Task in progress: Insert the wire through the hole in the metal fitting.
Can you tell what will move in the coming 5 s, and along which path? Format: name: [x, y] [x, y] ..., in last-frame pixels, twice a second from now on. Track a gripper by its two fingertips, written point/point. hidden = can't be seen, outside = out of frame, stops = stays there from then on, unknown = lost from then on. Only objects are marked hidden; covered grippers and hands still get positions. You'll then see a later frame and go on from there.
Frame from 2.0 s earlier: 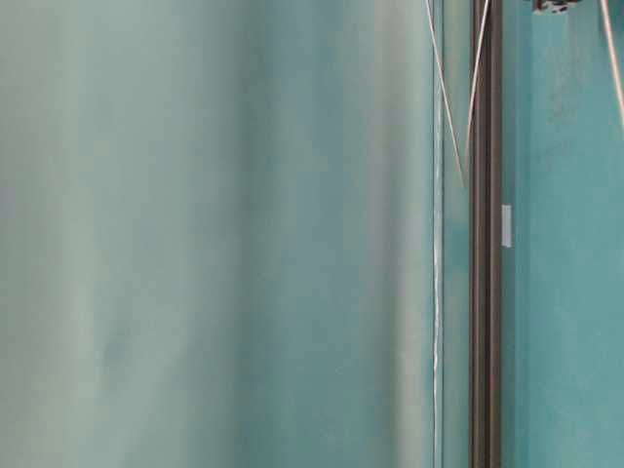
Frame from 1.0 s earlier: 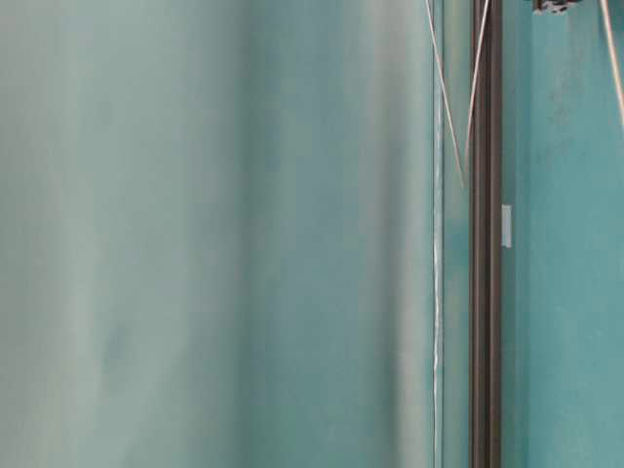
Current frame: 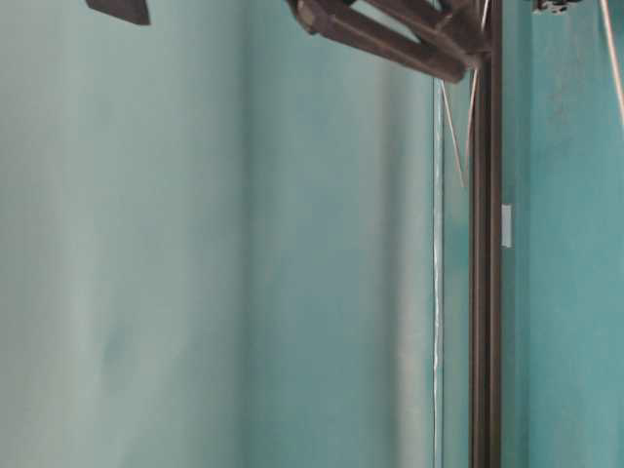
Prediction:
white wire: [613, 60] [613, 60] [613, 60] [613, 60] [613, 60] [615, 60] hidden hidden [563, 97] [516, 96] [518, 93]
right gripper: [458, 77]/[485, 58] [506, 105]/[536, 88] [551, 126]/[583, 110] [583, 115]/[615, 100] [605, 114]/[622, 100] [612, 113]/[622, 103] [621, 111]/[622, 104] [596, 116]/[601, 108] [556, 120]/[566, 110] [506, 118]/[518, 107] [508, 110]/[519, 99]

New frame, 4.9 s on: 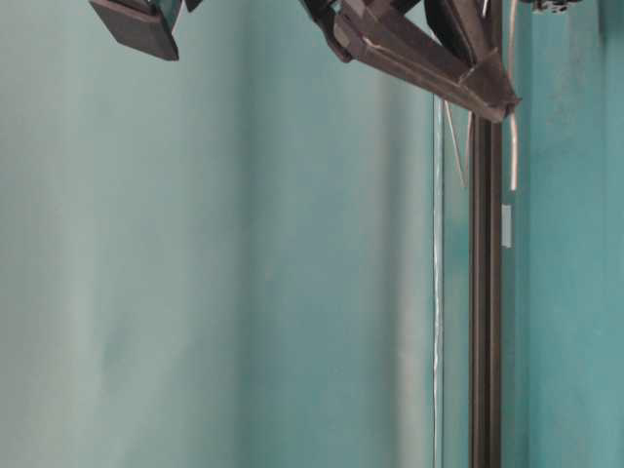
white wire: [512, 96] [542, 83] [581, 71] hidden hidden hidden hidden hidden hidden hidden hidden
right gripper: [503, 117]/[514, 106] [531, 81]/[544, 69] [570, 43]/[586, 31] outside outside outside outside outside outside outside outside

